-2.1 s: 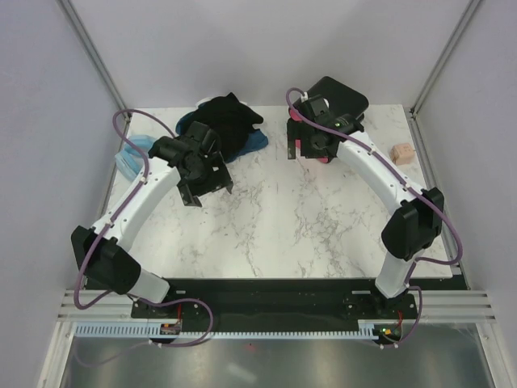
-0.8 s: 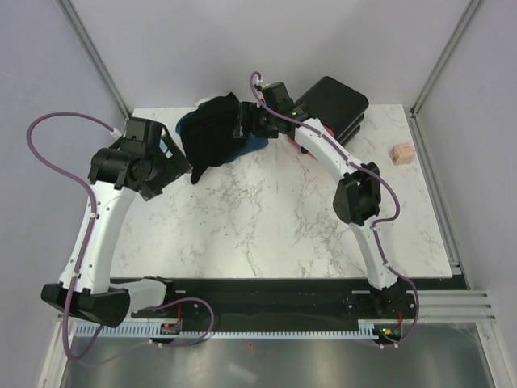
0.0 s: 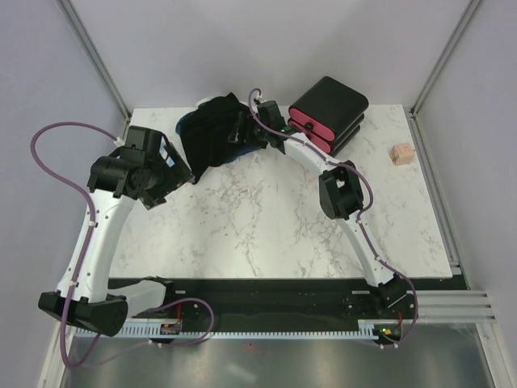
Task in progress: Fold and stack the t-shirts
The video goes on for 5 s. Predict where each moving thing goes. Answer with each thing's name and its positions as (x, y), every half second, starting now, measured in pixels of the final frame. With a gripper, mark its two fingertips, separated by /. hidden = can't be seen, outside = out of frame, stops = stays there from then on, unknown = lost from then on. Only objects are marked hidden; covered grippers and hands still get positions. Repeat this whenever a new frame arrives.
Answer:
black t-shirt: (216, 133) (216, 132) (231, 129) (287, 168) (304, 220) (262, 203) (264, 212) stops
dark blue t-shirt: (221, 141) (221, 141) (221, 141) (221, 141) (221, 141) (221, 141) (221, 141) (221, 141) (220, 140) (214, 135) (203, 133)
robot's left gripper: (166, 198)/(191, 179) (167, 200)/(192, 181) (171, 195)/(197, 178) (179, 185)/(204, 171) (180, 186)/(206, 171) (181, 186)/(207, 172) (194, 154)/(219, 141) (206, 147)/(228, 137) (217, 158)/(231, 153) (220, 150)/(220, 150) (199, 149)/(199, 149)
robot's right gripper: (229, 141)/(246, 144) (234, 138)/(234, 138) (243, 114)/(243, 114) (282, 117)/(282, 117) (276, 156)/(276, 156) (252, 145)/(252, 145) (272, 203)/(289, 201) (277, 153)/(302, 151) (289, 155)/(315, 154) (295, 160)/(321, 162) (297, 161)/(323, 163)

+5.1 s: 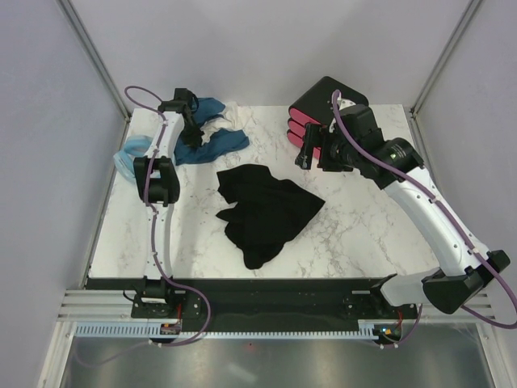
black box with pink drawers: (327, 119) (327, 119) (327, 119) (327, 119) (327, 119) (327, 119) (327, 119) (322, 119) (314, 118) (314, 122) (314, 133)
robot's left gripper: (199, 149)/(199, 149) (190, 141)/(203, 132) (236, 117)/(249, 109) (258, 112)/(268, 104) (276, 111)/(276, 111) (280, 108)/(280, 108) (286, 107)/(286, 107) (291, 113)/(291, 113) (290, 117)/(290, 117) (289, 121)/(289, 121) (289, 125)/(289, 125)
robot's right gripper: (297, 161)/(323, 163) (305, 157)/(334, 160) (334, 144)/(362, 153) (367, 139)/(367, 139) (360, 136)/(360, 136) (360, 133)/(360, 133) (367, 129)/(367, 129) (352, 125)/(352, 125) (343, 122)/(343, 122) (337, 144)/(337, 144) (332, 158)/(332, 158)

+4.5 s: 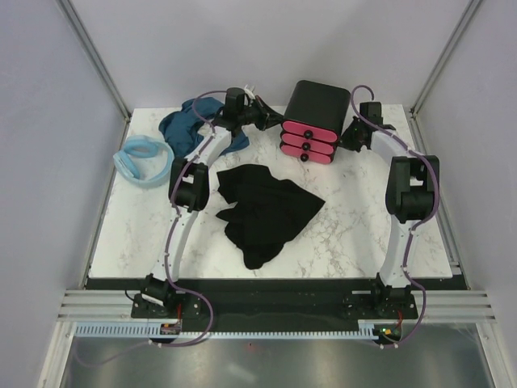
black box with pink drawers: (314, 121) (314, 133) (313, 144) (326, 167) (341, 186) (348, 191) (345, 192) (340, 192) stops
robot's left gripper: (289, 121)/(289, 121) (289, 125)/(289, 125) (289, 137)/(289, 137) (302, 154)/(302, 154) (317, 172)/(317, 172) (325, 176)/(325, 176) (309, 184)/(315, 184) (288, 188)/(297, 188) (238, 176)/(247, 173) (234, 180)/(242, 177) (230, 182)/(238, 179)
robot's right gripper: (337, 144)/(337, 144) (332, 158)/(332, 158) (330, 179)/(330, 179) (334, 207)/(334, 207) (348, 229)/(348, 229) (361, 235)/(361, 235) (368, 225)/(384, 235) (337, 162)/(352, 170) (300, 185)/(308, 186) (280, 209)/(280, 209) (281, 207)/(281, 207)

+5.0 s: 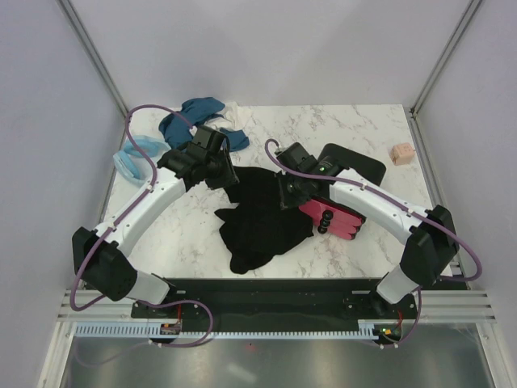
black box with pink drawers: (340, 192) (341, 190) (345, 185) (348, 180) (350, 179) (350, 179) (353, 184) (355, 187) (355, 193) (355, 199) (355, 199)
robot's left gripper: (229, 183)/(238, 180) (227, 186)/(236, 183) (225, 185)/(233, 182) (223, 185)/(231, 182) (223, 185)/(231, 182) (221, 190)/(229, 187) (224, 192)/(232, 189) stops
robot's right gripper: (282, 207)/(282, 207) (293, 199)/(293, 199) (298, 189)/(298, 189) (302, 158)/(304, 158) (304, 105)/(322, 105) (317, 128)/(332, 127) (340, 144)/(346, 144) (364, 138)/(373, 139) (370, 148)/(378, 148) (370, 154)/(383, 154) (323, 154)/(323, 154)

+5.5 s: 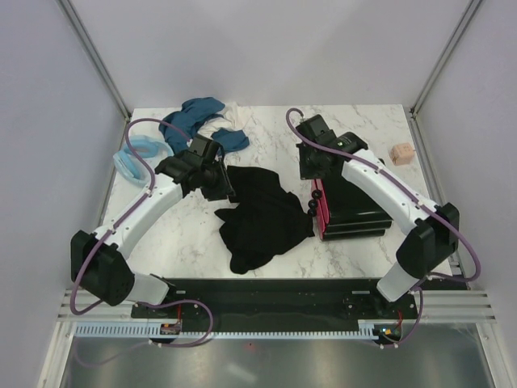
black box with pink drawers: (355, 199) (367, 200) (378, 201) (389, 203) (402, 205) (414, 208) stops
robot's left gripper: (227, 196)/(234, 193) (227, 196)/(234, 193) (226, 198)/(233, 195) (226, 198)/(233, 195) (225, 200)/(232, 197) (225, 200)/(232, 197) (226, 200)/(233, 197) (220, 195)/(230, 190) (215, 194)/(226, 188) stops
robot's right gripper: (305, 177)/(305, 177) (317, 181)/(317, 181) (336, 189)/(336, 189) (350, 188)/(350, 188) (367, 190)/(367, 190) (378, 192)/(379, 193) (361, 154)/(374, 157) (307, 177)/(323, 178) (304, 216)/(319, 216) (300, 230)/(316, 231) (284, 210)/(284, 210)

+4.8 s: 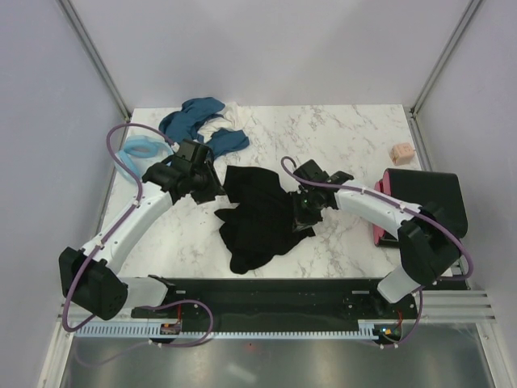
black t-shirt: (261, 218) (262, 214) (264, 193) (243, 213) (250, 224) (261, 229) stops
robot's left gripper: (215, 197)/(225, 192) (211, 190)/(221, 185) (204, 190)/(215, 185) (181, 203)/(191, 196) (177, 196)/(187, 188) (186, 196)/(196, 190) (202, 204)/(212, 200) (197, 204)/(207, 200) (178, 201)/(189, 196) (174, 208)/(185, 203) (173, 209)/(183, 204)
robot's right gripper: (294, 230)/(294, 230) (262, 158)/(262, 158) (238, 122)/(238, 122) (189, 150)/(189, 150) (263, 174)/(263, 174) (301, 226)/(318, 225) (286, 220)/(302, 215) (253, 211)/(267, 207) (222, 198)/(237, 201) (243, 209)/(257, 201) (235, 213)/(246, 198)

